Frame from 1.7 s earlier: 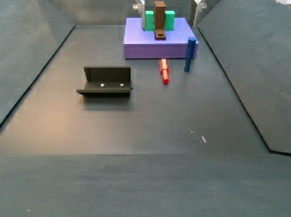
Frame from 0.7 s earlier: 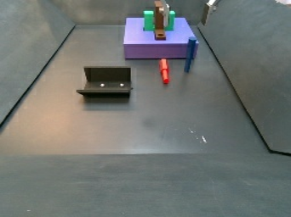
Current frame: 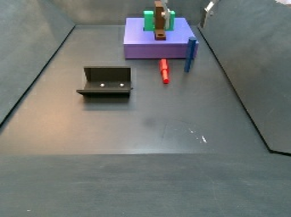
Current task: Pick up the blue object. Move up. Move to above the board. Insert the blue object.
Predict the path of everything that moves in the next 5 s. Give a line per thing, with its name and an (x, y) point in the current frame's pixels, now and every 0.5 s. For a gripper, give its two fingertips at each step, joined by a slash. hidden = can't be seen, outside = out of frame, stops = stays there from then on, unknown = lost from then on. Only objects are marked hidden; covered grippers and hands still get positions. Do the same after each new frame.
blue peg: (190, 54) (190, 54) (190, 54) (191, 54) (192, 54) (194, 54) (195, 55) (196, 55) (199, 49) (205, 23) hidden
gripper: (167, 26)/(200, 26) (174, 33)/(205, 33) (177, 38)/(207, 39) (176, 44)/(206, 45) (177, 48)/(206, 48) (185, 49)/(198, 49) (188, 50)/(201, 49) (189, 50)/(202, 50) (189, 47)/(202, 47) (195, 12)/(211, 11) outside

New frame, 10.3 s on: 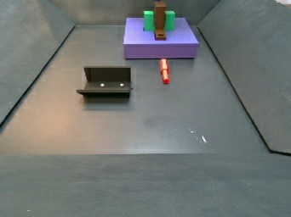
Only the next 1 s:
gripper: outside outside (149, 3)/(159, 3)

